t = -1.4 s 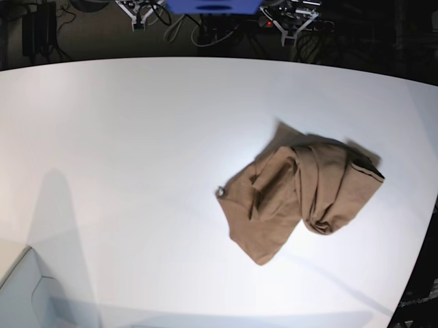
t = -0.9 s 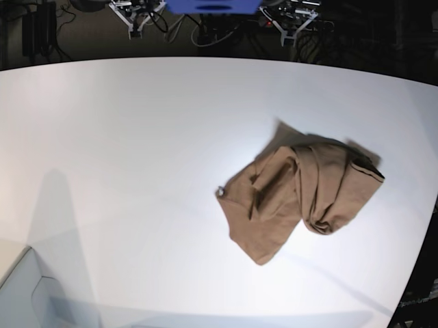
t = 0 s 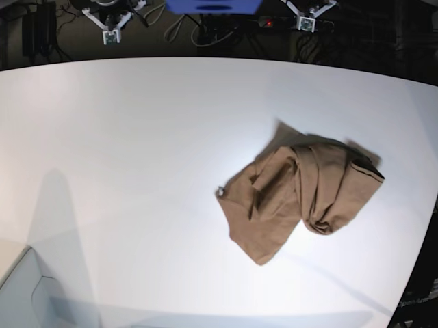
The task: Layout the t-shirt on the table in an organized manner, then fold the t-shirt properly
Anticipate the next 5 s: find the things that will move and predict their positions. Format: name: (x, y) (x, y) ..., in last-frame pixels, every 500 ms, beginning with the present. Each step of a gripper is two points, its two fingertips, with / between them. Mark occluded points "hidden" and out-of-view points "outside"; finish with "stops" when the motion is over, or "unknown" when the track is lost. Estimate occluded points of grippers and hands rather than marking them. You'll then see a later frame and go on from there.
robot's left gripper: (295, 18)/(295, 18) (295, 49)/(295, 49) (332, 99)/(332, 99) (357, 139)/(343, 142) (383, 163)/(353, 172) (368, 162)/(341, 174) (356, 172)/(340, 180) (387, 185)/(387, 185) (385, 166)/(384, 166) (366, 165)/(348, 180) (351, 172)/(342, 179)
robot's right gripper: (122, 23)/(121, 23) (114, 56)/(113, 57) (116, 130)/(116, 130) (142, 153)/(132, 154) (194, 144)/(173, 153) (193, 139)/(172, 147) (194, 139)/(173, 147) (220, 162)/(199, 173) (243, 187)/(223, 198) (239, 186)/(220, 198) (237, 185)/(218, 196)

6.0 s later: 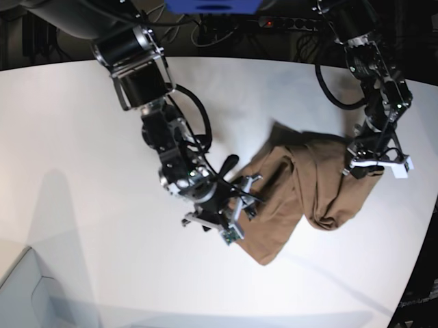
brown t-shirt: (300, 193) (301, 192) (301, 192) (301, 191) (301, 184) (302, 183) (285, 200) (249, 201) (230, 185) (225, 177) (221, 168)
robot's left gripper: (356, 176)/(356, 177) (354, 165)/(353, 165) (353, 163)/(353, 164) (352, 160)/(352, 161) (340, 146)/(339, 146) (341, 137)/(341, 138) (373, 171)/(372, 172) (383, 187)/(382, 188) (371, 162)/(371, 162) (263, 133)/(262, 132) (224, 84)/(223, 82)
robot's right gripper: (250, 210)/(232, 220) (257, 212)/(240, 221) (270, 213)/(253, 221) (276, 211)/(259, 219) (275, 205)/(259, 211) (282, 199)/(281, 199) (199, 233)/(198, 233) (118, 224)/(117, 224) (125, 187)/(124, 187) (128, 191)/(127, 190) (129, 189)/(127, 189)

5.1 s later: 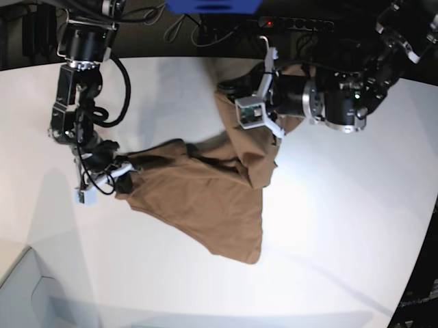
brown t-shirt: (220, 167) (221, 161) (226, 157) (221, 160) (218, 162) (232, 169) (260, 187) (245, 215) (244, 215) (242, 221) (237, 219)
robot's left gripper: (222, 85)/(222, 83) (219, 116)/(210, 62) (343, 124)/(310, 107) (321, 114)/(287, 95) (284, 107)/(271, 98) (297, 113)/(295, 112) (364, 199)/(363, 199) (380, 247)/(378, 247) (358, 272)/(356, 272) (367, 288)/(342, 295) (364, 194)/(339, 205)
robot's right gripper: (129, 188)/(128, 188) (131, 187)/(130, 187) (144, 187)/(143, 187) (146, 187)/(145, 187) (146, 187)/(145, 186) (146, 187)/(145, 186) (141, 198)/(140, 197) (111, 180)/(110, 180) (114, 177)/(113, 176) stops

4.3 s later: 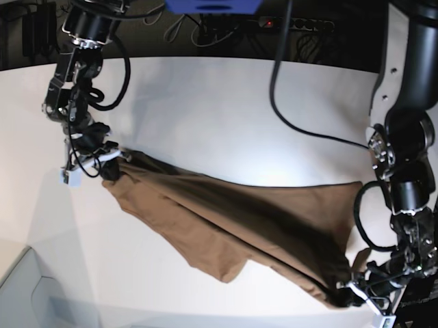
brown t-shirt: (244, 221) (239, 219) (237, 219) (233, 222) (251, 231) (247, 269) (207, 311) (199, 288) (218, 228) (222, 215) (222, 215)
robot's left gripper: (349, 301)/(340, 300) (375, 241)/(349, 253) (346, 191)/(320, 198) (348, 198)/(347, 198) (385, 245)/(384, 246) outside outside (320, 322)/(319, 322) (347, 183)/(347, 183) (351, 166)/(347, 167) (355, 159)/(342, 161)
robot's right gripper: (115, 176)/(114, 176) (114, 175)/(113, 175) (121, 175)/(120, 175) (119, 179)/(118, 178) (99, 222)/(98, 222) (84, 303)/(83, 303) outside (70, 283)/(69, 283) (111, 167)/(110, 166) (109, 178)/(96, 175) (92, 136)/(74, 130)

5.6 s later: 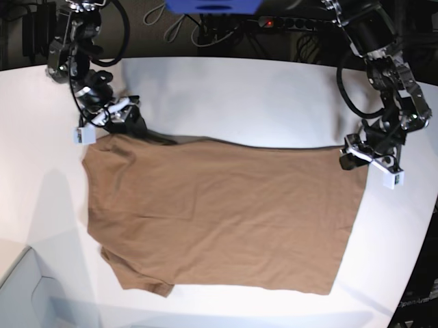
robot's right gripper: (142, 135)/(125, 134) (139, 160)/(122, 160) (171, 186)/(152, 192) (122, 146)/(101, 151) (142, 122)/(125, 124) (163, 176)/(145, 181) (177, 178)/(157, 187) (152, 164)/(132, 167) (178, 154)/(158, 159) (174, 158)/(172, 158) (186, 140)/(185, 141)

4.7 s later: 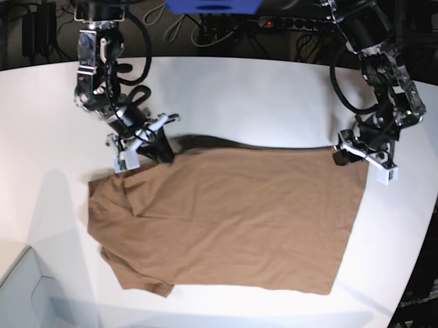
brown t-shirt: (224, 217) (227, 208) (230, 200) (231, 195) (231, 195) (231, 194) (227, 189) (225, 182) stops
robot's left gripper: (348, 158)/(336, 161) (348, 158)/(336, 161) (348, 149)/(336, 152) (348, 151)/(336, 154) (348, 151)/(336, 154) (348, 151)/(336, 154) (349, 153)/(336, 156) (349, 157)/(337, 160) (368, 163)/(356, 167) (377, 166)/(365, 169) (376, 161)/(364, 164)
robot's right gripper: (171, 158)/(169, 158) (216, 119)/(214, 120) (212, 98)/(194, 105) (175, 113)/(157, 116) (187, 114)/(169, 118) (179, 112)/(178, 112) (183, 76)/(183, 76) (222, 51)/(207, 56) (168, 62)/(151, 65) (143, 98)/(126, 100) (137, 108)/(135, 108)

